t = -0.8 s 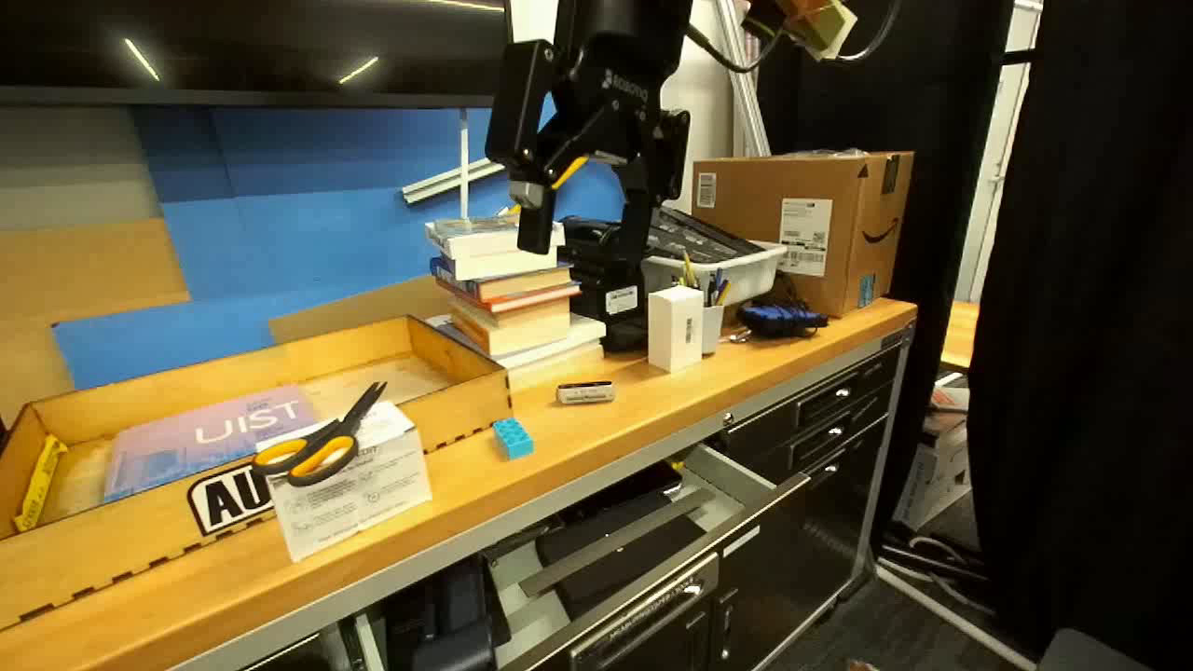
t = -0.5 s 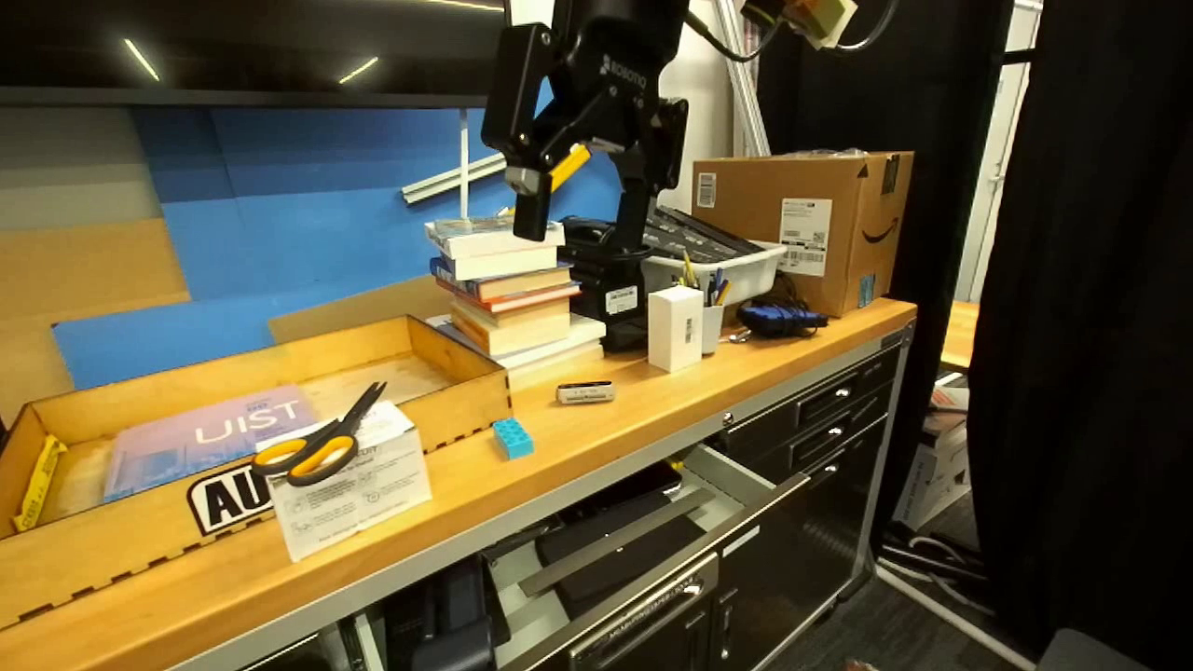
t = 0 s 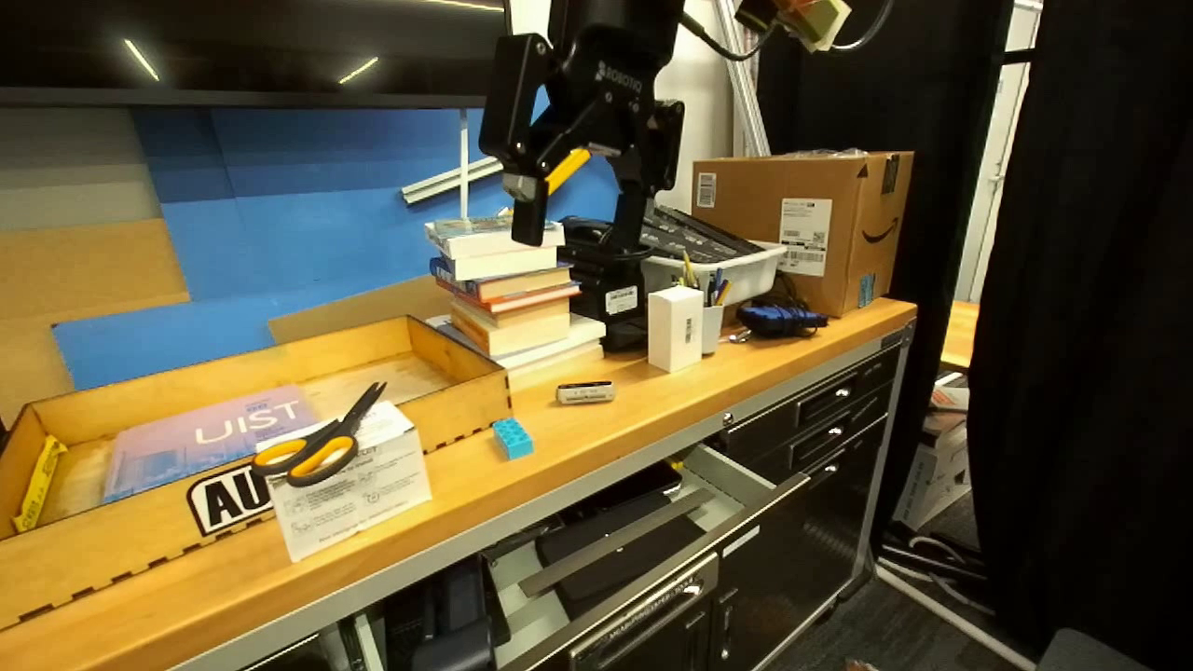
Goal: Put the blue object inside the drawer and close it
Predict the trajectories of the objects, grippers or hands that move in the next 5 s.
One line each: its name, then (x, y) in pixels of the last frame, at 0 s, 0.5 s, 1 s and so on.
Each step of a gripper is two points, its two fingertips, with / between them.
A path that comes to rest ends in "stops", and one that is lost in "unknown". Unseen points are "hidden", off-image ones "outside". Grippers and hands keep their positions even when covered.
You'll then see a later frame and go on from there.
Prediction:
blue toy brick: (513, 438) (513, 438) (513, 438) (513, 438) (514, 437) (527, 427) (578, 471) (618, 521) (626, 552) stops
gripper: (622, 247)/(533, 245) (548, 280)/(468, 301) (543, 363)/(477, 389) (552, 410)/(492, 435) (536, 436)/(503, 447) (541, 428)/(516, 436) (604, 465)/(576, 475) (634, 519)/(607, 528) (656, 526)/(597, 544) (726, 535)/(650, 558) (762, 566)/(684, 592)

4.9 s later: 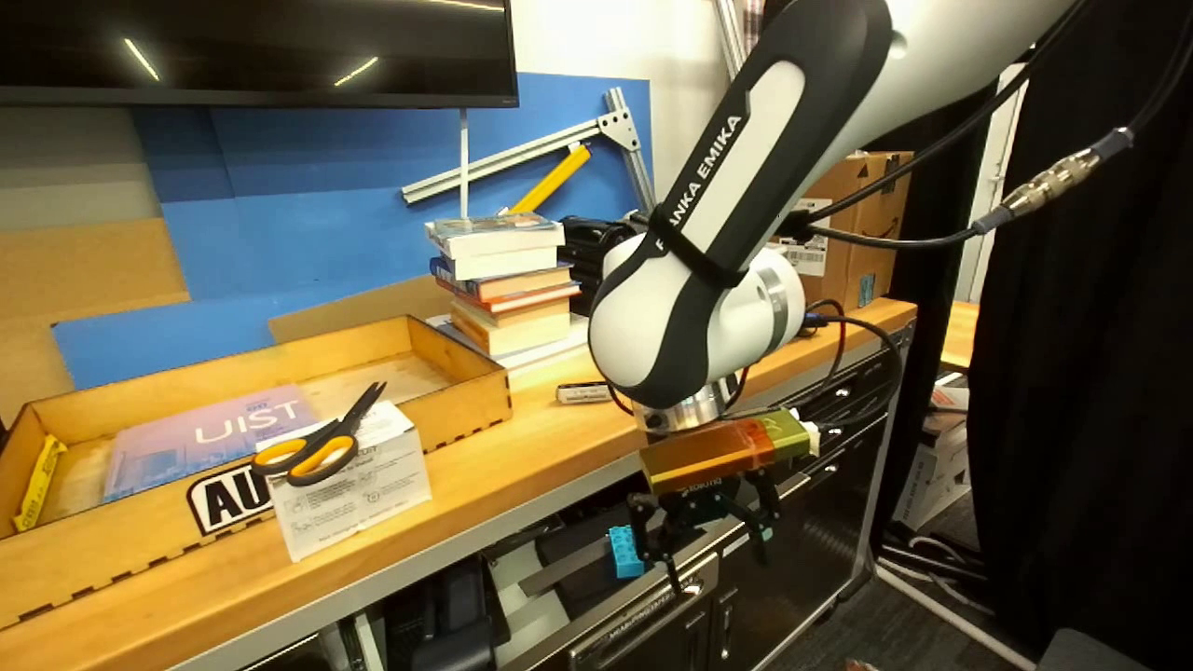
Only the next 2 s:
blue toy brick: (626, 552) (612, 538) (588, 516) hidden hidden
wide black metal drawer: (593, 582) (576, 573) (551, 562) (527, 551) (524, 550)
gripper: (758, 561)/(680, 588) (751, 569)/(676, 593) (698, 532)/(628, 548) (674, 511)/(608, 525) (647, 455)/(578, 465)

